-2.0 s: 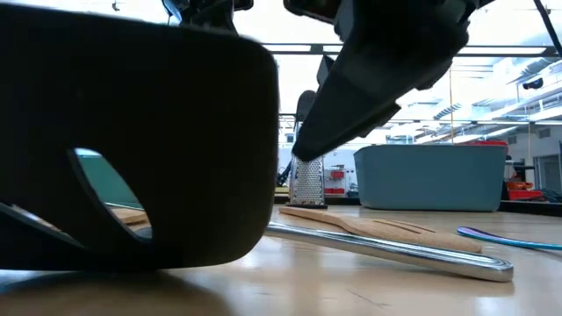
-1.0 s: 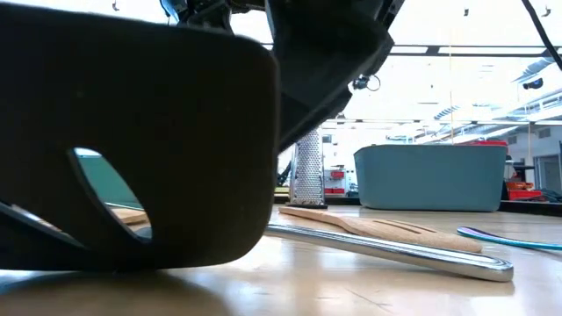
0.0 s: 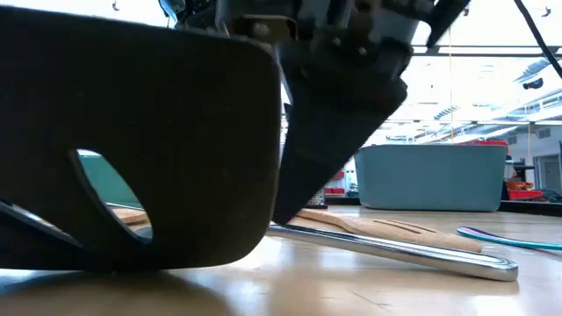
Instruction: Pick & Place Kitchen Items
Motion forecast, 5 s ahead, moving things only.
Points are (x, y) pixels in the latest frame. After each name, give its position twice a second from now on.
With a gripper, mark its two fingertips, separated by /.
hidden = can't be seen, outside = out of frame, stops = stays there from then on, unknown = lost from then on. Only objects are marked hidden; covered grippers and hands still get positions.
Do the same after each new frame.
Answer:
silver table knife: (363, 245) (371, 241) (353, 231) (338, 111) (335, 47) (378, 41) (379, 48) (382, 45) (386, 40) (389, 35) (393, 48)
right gripper: (279, 222)/(288, 204) (285, 254)/(295, 230) (285, 244)/(292, 234) (281, 114)/(287, 111) (328, 59)/(332, 55) (364, 50)/(368, 48) (372, 57)/(375, 56) (375, 54)/(378, 53) (377, 48)/(381, 47) (379, 42)/(383, 41) (382, 54)/(385, 53)
left gripper: (241, 60)/(233, 60) (241, 60)/(233, 60) (241, 60)/(233, 60) (242, 61)/(234, 61) (244, 61)/(235, 61) (246, 63)/(237, 63) (251, 59)/(242, 59) (252, 58)/(243, 58) (252, 58)/(243, 58) (252, 58)/(243, 58) (264, 58)/(256, 57)

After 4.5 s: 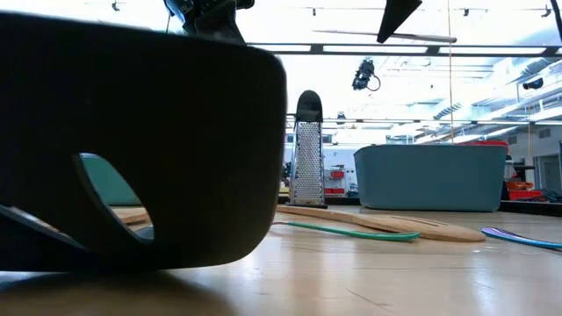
silver table knife: (389, 35) (393, 48) (396, 61) (410, 78) (426, 95) (434, 126) (429, 129) (434, 153) hidden hidden hidden
right gripper: (379, 42)/(383, 41) (382, 54)/(385, 53) (384, 67)/(387, 65) (397, 83)/(400, 82) (413, 101)/(415, 99) (421, 133)/(424, 131) (416, 136)/(419, 134) (428, 157)/(430, 155) (429, 162)/(433, 161) (416, 152)/(421, 150) (394, 113)/(397, 109)
left gripper: (252, 58)/(243, 58) (264, 58)/(256, 57) (277, 58)/(270, 56) (276, 63)/(268, 62) (271, 70)/(263, 68) stops

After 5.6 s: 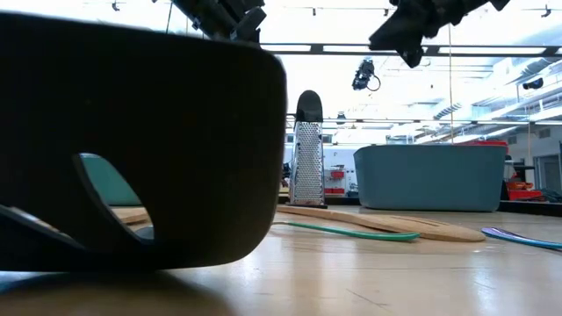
green-handled utensil: (325, 229) (325, 229) (325, 229) (325, 229) (325, 229) (325, 229) (325, 229) (326, 229) (327, 229) (336, 217) (328, 212)
right gripper: (369, 48)/(371, 39) (366, 13)/(369, 2) outside outside outside (378, 10)/(383, 6) (382, 16)/(387, 10) (380, 14)/(386, 9) stops
left gripper: (269, 72)/(261, 70) (274, 68)/(266, 67) (270, 76)/(263, 75) (242, 113)/(233, 111) (222, 144)/(213, 140) (221, 167)/(212, 161) (220, 202)/(213, 193) (221, 218)/(215, 208) (222, 229)/(216, 219) (230, 223)/(225, 218) (233, 209)/(228, 205)

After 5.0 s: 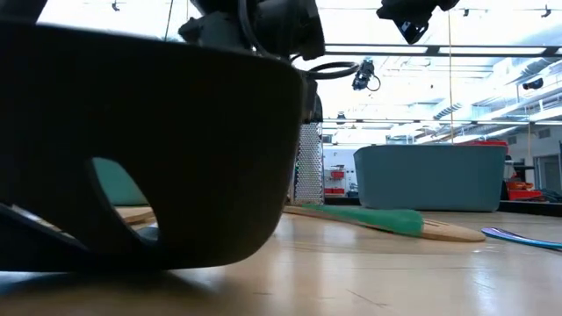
green-handled utensil: (328, 212) (293, 184) hidden hidden hidden hidden hidden hidden hidden hidden hidden
right gripper: (377, 13)/(382, 8) (373, 18)/(378, 9) (371, 23)/(375, 12) (365, 16)/(369, 8) (358, 7)/(363, 2) (355, 5)/(360, 0) (355, 7)/(359, 1) (355, 8)/(358, 1) (354, 9)/(357, 0) (354, 9)/(356, 0) (361, 15)/(361, 2)
left gripper: (233, 209)/(228, 205) (229, 171)/(225, 168) (211, 138)/(207, 136) (189, 132)/(186, 130) (167, 132)/(164, 130) (156, 137)/(153, 136) (152, 153)/(150, 152) (152, 160)/(148, 158) (154, 161)/(147, 158) (158, 161)/(149, 157) (180, 145)/(171, 141)

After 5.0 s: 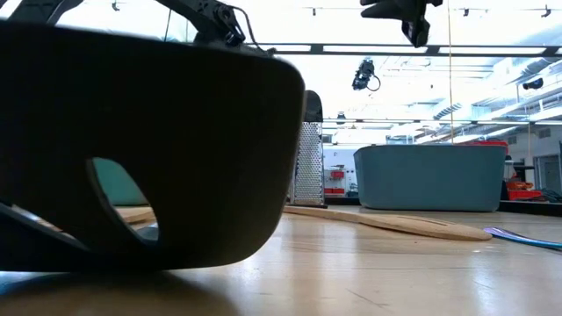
wooden slotted spatula: (390, 222) (390, 222) (390, 222) (390, 222) (390, 222) (390, 222) (391, 222) (392, 222) (392, 219) (390, 202) (382, 165)
iridescent metal utensil: (533, 242) (533, 242) (533, 242) (533, 242) (533, 242) (533, 242) (534, 242) (535, 242) (538, 241) (549, 238) (555, 236)
right gripper: (361, 15)/(361, 2) (355, 44)/(356, 31) (357, 94)/(359, 85) (359, 145)/(362, 139) (359, 175)/(364, 174) (357, 177)/(365, 178) (353, 189)/(364, 188) (347, 206)/(362, 203) (343, 217)/(360, 212) (339, 200)/(353, 196) (331, 159)/(342, 156)
left gripper: (180, 145)/(171, 141) (211, 118)/(202, 115) (206, 108)/(197, 105) (201, 98)/(192, 95) (198, 92)/(189, 90) outside outside outside outside outside outside

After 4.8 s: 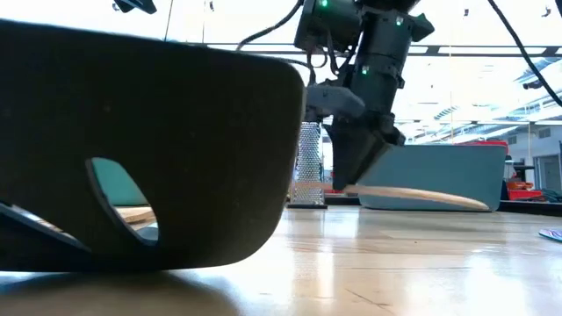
wooden slotted spatula: (389, 192) (365, 118) (323, 9) (304, 2) hidden hidden (294, 0) (295, 1) (261, 7) (203, 16) (156, 30)
right gripper: (337, 190)/(349, 186) (315, 104)/(326, 102) outside outside outside outside outside outside outside outside outside

